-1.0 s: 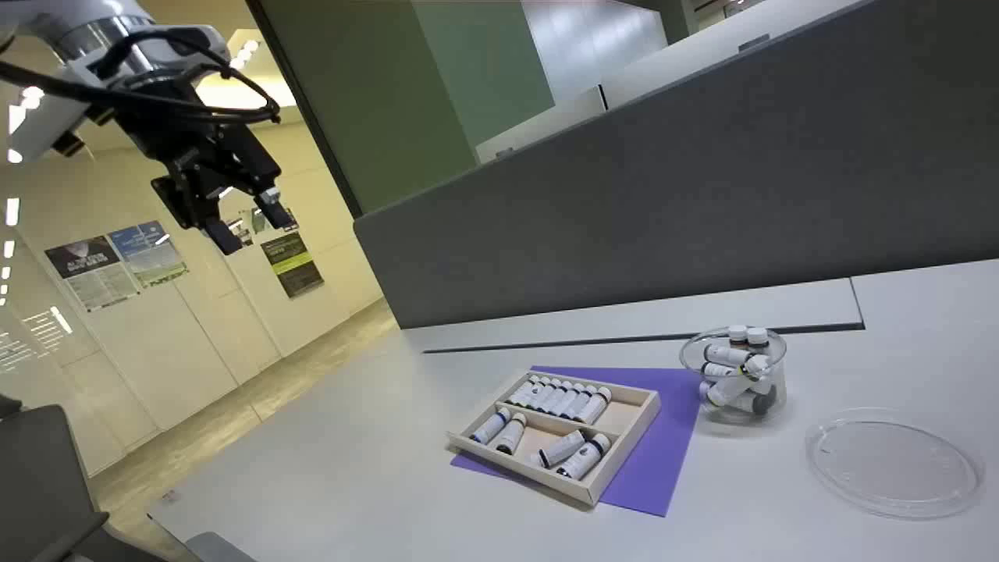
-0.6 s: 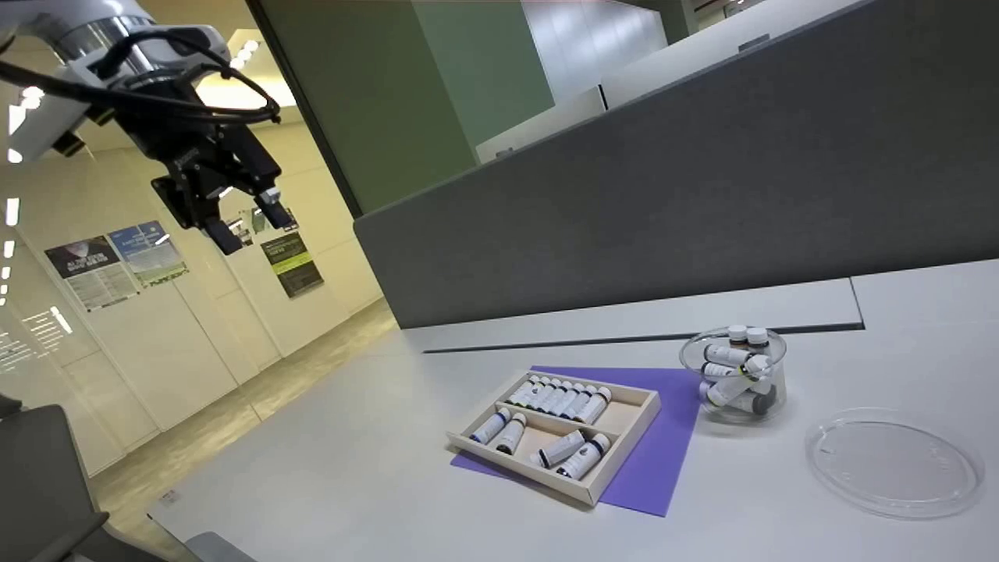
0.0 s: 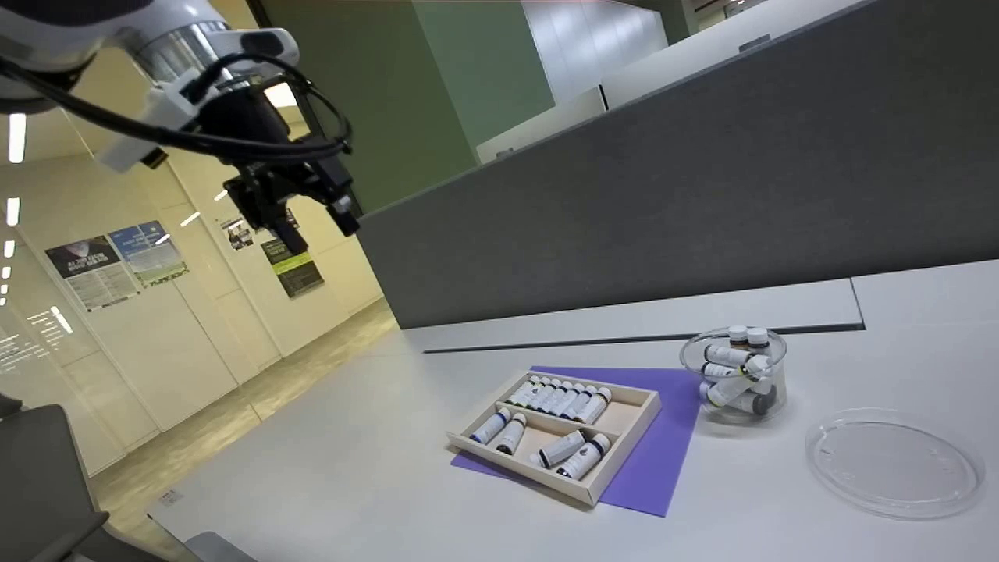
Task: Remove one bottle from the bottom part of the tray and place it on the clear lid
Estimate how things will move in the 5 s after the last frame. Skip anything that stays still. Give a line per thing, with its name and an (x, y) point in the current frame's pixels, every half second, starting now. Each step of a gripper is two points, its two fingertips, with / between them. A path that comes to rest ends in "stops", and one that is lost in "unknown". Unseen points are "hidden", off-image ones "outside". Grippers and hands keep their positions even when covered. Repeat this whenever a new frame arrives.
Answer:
black robot gripper: (300, 251)/(351, 231) (404, 343)/(463, 344) (470, 353)/(529, 359) (472, 376)/(532, 384) (474, 400)/(534, 408) (476, 422)/(537, 431) (479, 431)/(537, 435) (488, 440)/(537, 440) (495, 442)/(532, 442) (503, 440)/(527, 445) (509, 432)/(527, 438)

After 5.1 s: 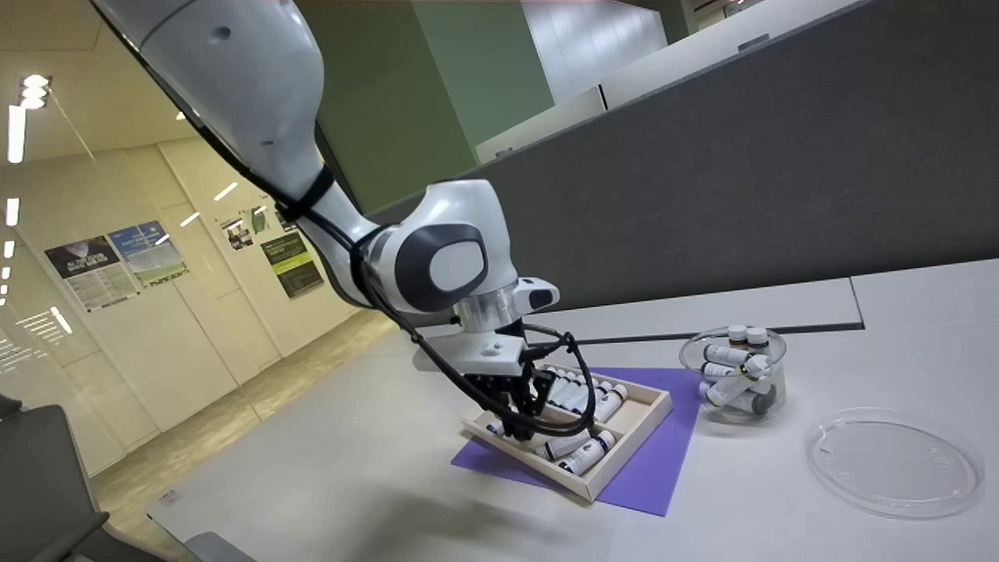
small white bottle: (524, 420) (532, 353) (627, 338) (769, 406) (880, 426) (909, 413) (939, 400) (949, 399) (921, 422) (893, 445) (876, 459)
black robot gripper: (510, 431)/(528, 437) (510, 362)/(526, 367) (596, 354)/(615, 359) (728, 428)/(754, 440) (836, 449)/(866, 462) (867, 437)/(896, 447) (899, 424)/(926, 432) (908, 417)/(942, 426) (875, 422)/(928, 441) (841, 426)/(915, 456) (821, 429)/(907, 465)

